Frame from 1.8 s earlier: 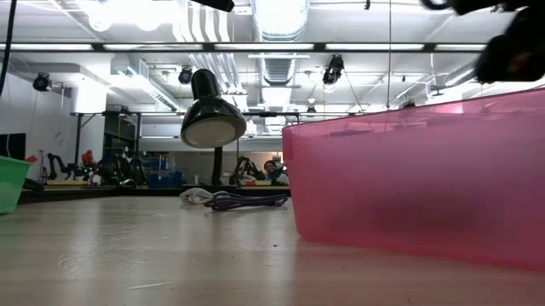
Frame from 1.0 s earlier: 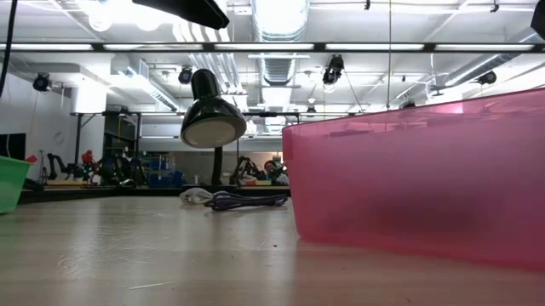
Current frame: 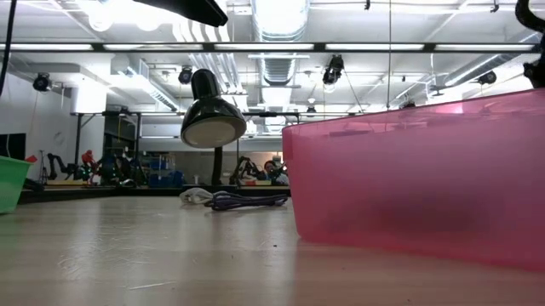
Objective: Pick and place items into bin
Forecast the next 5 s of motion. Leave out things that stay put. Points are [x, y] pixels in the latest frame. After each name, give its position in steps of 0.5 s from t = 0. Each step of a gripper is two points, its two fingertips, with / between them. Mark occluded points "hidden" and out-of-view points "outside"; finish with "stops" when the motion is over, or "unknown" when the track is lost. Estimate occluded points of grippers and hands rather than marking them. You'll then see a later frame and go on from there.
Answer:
pink plastic bin: [419, 178] [419, 178] [419, 178] [413, 178] [406, 179] stops
black cable bundle: hidden hidden hidden hidden hidden [508, 37] [451, 84] [423, 108] hidden hidden hidden
robot's right gripper: outside outside outside outside outside outside [456, 99]/[456, 99] [434, 116]/[434, 117] [436, 141]/[435, 142] [433, 155]/[433, 155] [424, 158]/[424, 159]

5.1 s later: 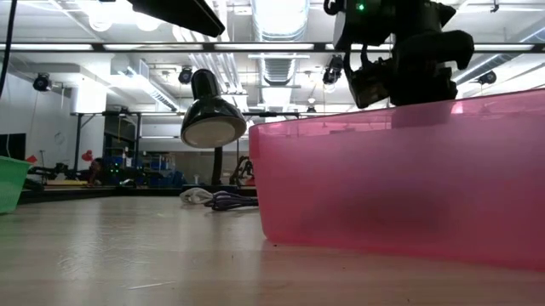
robot's left gripper: [220, 31]/[217, 33] [220, 31]/[217, 33] [220, 31]/[217, 34] [220, 31]/[217, 34] [220, 32]/[217, 35] [220, 32]/[217, 34] [220, 31]/[218, 33] [227, 25]/[226, 25] [254, 60]/[256, 60] [263, 102]/[267, 98] [258, 136]/[269, 134]
robot's right gripper: [426, 161]/[426, 161] [427, 174]/[427, 174] [430, 184]/[430, 185] [424, 188]/[424, 189] [420, 183]/[418, 187] [386, 149]/[383, 152] [350, 54]/[345, 57] [387, 17]/[383, 19] [414, 8]/[411, 8] [410, 15]/[408, 15] [410, 16]/[407, 16]

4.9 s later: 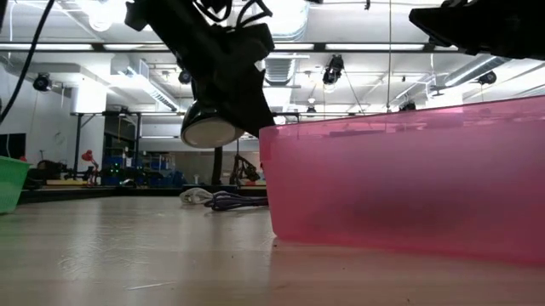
purple cable bundle: [245, 201] [245, 201] [245, 201] [245, 201] [243, 200] [247, 176] [290, 107] [298, 93] [307, 79] stops
robot's left gripper: [260, 134]/[270, 132] [237, 158]/[255, 153] [231, 194]/[249, 195] [215, 200]/[231, 203] [220, 203]/[223, 204] [229, 183]/[229, 183] [259, 118]/[259, 118] [285, 86]/[286, 86] stops
robot's right gripper: [410, 15]/[408, 16] [410, 17]/[407, 17] [409, 21]/[407, 21] [409, 21]/[406, 21] [409, 23]/[406, 23] [409, 25]/[406, 25] [409, 27]/[406, 27] [410, 38]/[404, 37] [390, 46]/[380, 42] [351, 56]/[344, 52] [350, 57]/[344, 54]

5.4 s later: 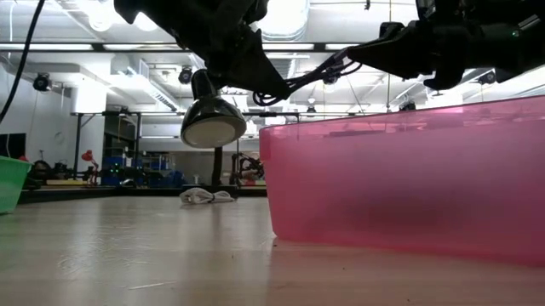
purple cable bundle: [308, 77] [308, 77] [324, 77] [357, 77] [390, 76] [389, 91] [387, 106] hidden hidden hidden hidden
robot's left gripper: [283, 93]/[283, 92] [283, 92]/[283, 92] [283, 80]/[287, 75] [273, 59]/[277, 51] [265, 63]/[268, 56] [259, 71]/[262, 65] [259, 71]/[262, 65] [257, 75]/[259, 69] [256, 83]/[259, 78] [233, 114]/[242, 113] [208, 136]/[218, 137]
robot's right gripper: [346, 56]/[345, 55] [346, 57]/[346, 57] [360, 55]/[360, 55] [390, 44]/[389, 44] [422, 51]/[421, 52] [410, 84]/[409, 84] [391, 94]/[391, 94] [398, 101]/[389, 106] [360, 106]/[357, 107] [359, 111]/[356, 110] [358, 112]/[356, 111]

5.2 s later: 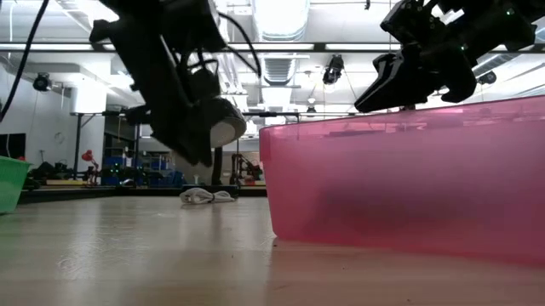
white cable bundle: [207, 196] [207, 196] [207, 196] [207, 196] [208, 196] [212, 195] [217, 193] [231, 184] [251, 150] [267, 125] [271, 117]
robot's left gripper: [196, 157]/[207, 158] [193, 164]/[206, 165] [188, 171]/[201, 172] [191, 182]/[203, 184] [188, 194]/[200, 198] [192, 200]/[194, 201] [188, 198]/[189, 198] [206, 182]/[207, 182] [225, 153]/[225, 153] [236, 129]/[237, 129] [240, 122]/[240, 122]
robot's right gripper: [357, 110]/[355, 109] [357, 111]/[355, 110] [359, 114]/[357, 113] [359, 114]/[357, 113] [358, 113]/[356, 112] [358, 112]/[356, 111] [358, 112]/[356, 112] [358, 112]/[356, 112] [358, 113]/[356, 112] [356, 81]/[350, 81] [314, 98]/[306, 89]

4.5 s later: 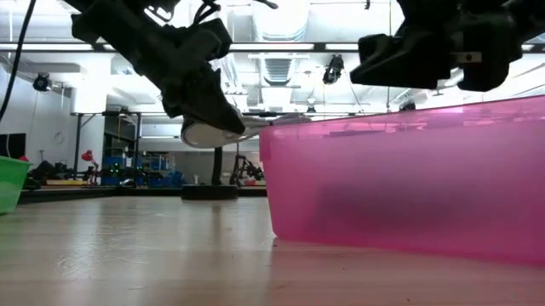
white cable bundle: [267, 125] [271, 117] [275, 110] [278, 105] [278, 103] [278, 101] [290, 88] [347, 79] [422, 100] hidden hidden
robot's left gripper: [236, 129]/[237, 129] [240, 122]/[240, 122] [243, 117]/[243, 117] [249, 108]/[249, 108] [249, 108]/[249, 107] [250, 107]/[250, 107] [250, 108]/[251, 104] [253, 103]/[251, 100] [254, 101]/[251, 100] [258, 62]/[258, 61] [205, 17]/[204, 12]
robot's right gripper: [356, 81]/[350, 81] [314, 98]/[306, 89] [307, 101]/[298, 90] [309, 105]/[299, 93] [306, 99]/[300, 91] [302, 92]/[301, 92] [313, 77]/[312, 77] [374, 63]/[373, 63] [430, 65]/[421, 73] [405, 61]/[399, 65] outside

